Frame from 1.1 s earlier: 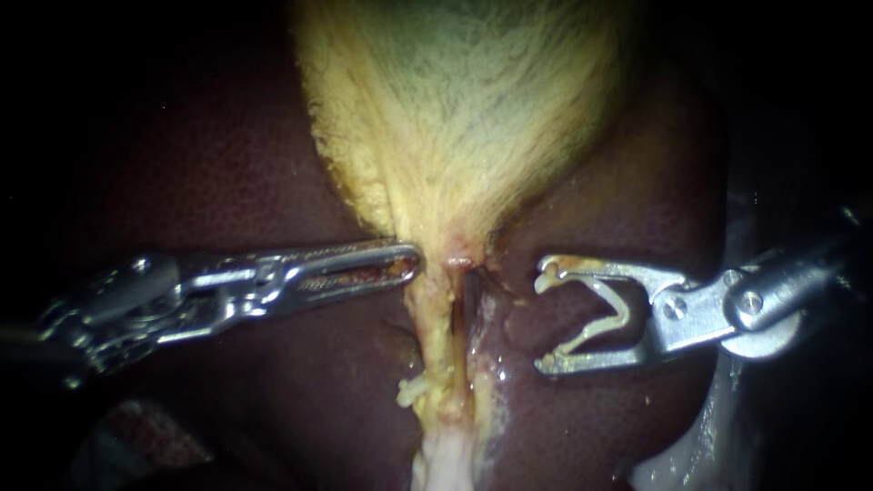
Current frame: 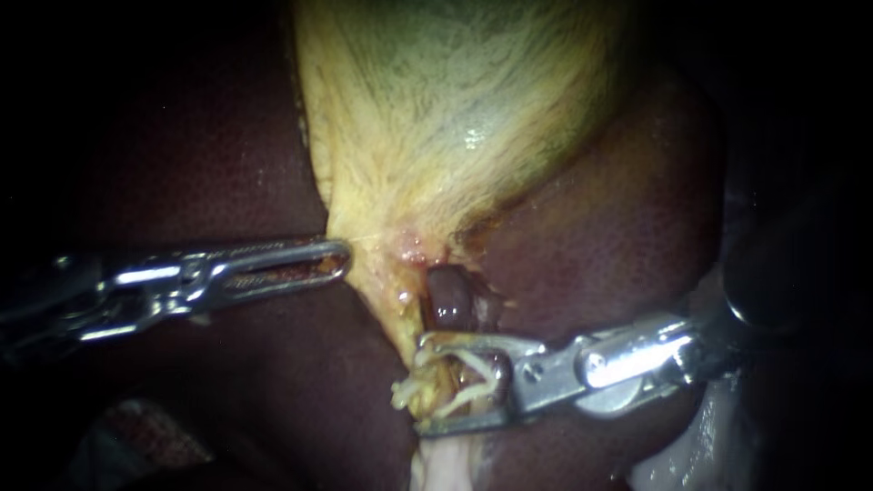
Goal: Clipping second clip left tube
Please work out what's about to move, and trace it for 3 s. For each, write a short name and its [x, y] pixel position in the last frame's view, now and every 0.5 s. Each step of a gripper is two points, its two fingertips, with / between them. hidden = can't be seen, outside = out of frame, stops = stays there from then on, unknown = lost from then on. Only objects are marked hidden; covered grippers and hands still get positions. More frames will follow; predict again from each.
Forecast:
white surgical clip: [461, 382] [452, 363] [439, 360] [423, 371] [411, 381] [405, 388] [402, 391]
right gripper: [421, 341]/[416, 430] [417, 325]/[410, 406] [408, 325]/[398, 401] [393, 340]/[383, 407] [380, 355]/[372, 413] [373, 368]/[369, 416] [371, 376]/[367, 413]

